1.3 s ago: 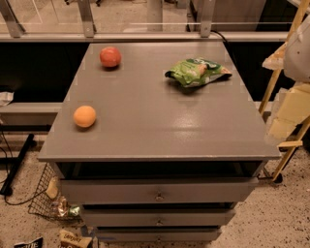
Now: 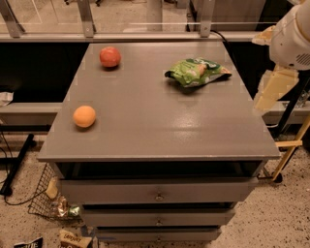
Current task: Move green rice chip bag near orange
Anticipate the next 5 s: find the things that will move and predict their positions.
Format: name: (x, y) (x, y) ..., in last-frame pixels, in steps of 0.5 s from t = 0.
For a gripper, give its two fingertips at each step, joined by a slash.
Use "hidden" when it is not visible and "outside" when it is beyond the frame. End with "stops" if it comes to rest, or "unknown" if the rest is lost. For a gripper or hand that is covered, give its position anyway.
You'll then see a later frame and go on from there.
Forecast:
green rice chip bag: (197, 73) (197, 73) (197, 73) (197, 73) (197, 73) (197, 73) (197, 73) (196, 72) (194, 69) (184, 70) (174, 71)
robot gripper with tan fingers: (256, 113)/(252, 41) (244, 109)/(237, 39) (231, 106)/(222, 37) (212, 102)/(202, 38) (200, 100)/(191, 40) (196, 100)/(190, 44) (190, 93)/(187, 52) (187, 86)/(186, 61) (185, 77)/(185, 60) (176, 76)/(175, 59) (167, 74)/(166, 58)

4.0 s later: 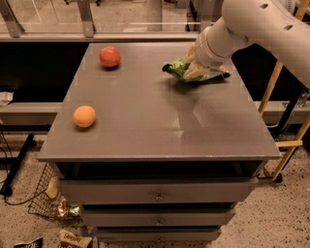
green rice chip bag: (194, 69) (184, 70) (174, 71) (163, 73) (150, 79) (137, 85) (132, 89) (132, 92) (131, 93) stops
robot gripper with tan fingers: (185, 77)/(185, 60) (176, 76)/(175, 59) (167, 74)/(166, 58) (157, 75)/(155, 59) (145, 82)/(142, 66) (133, 88)/(129, 72) (130, 94)/(125, 79) (130, 100)/(127, 86) (130, 103)/(127, 89) (130, 104)/(126, 91) (129, 105)/(126, 92)

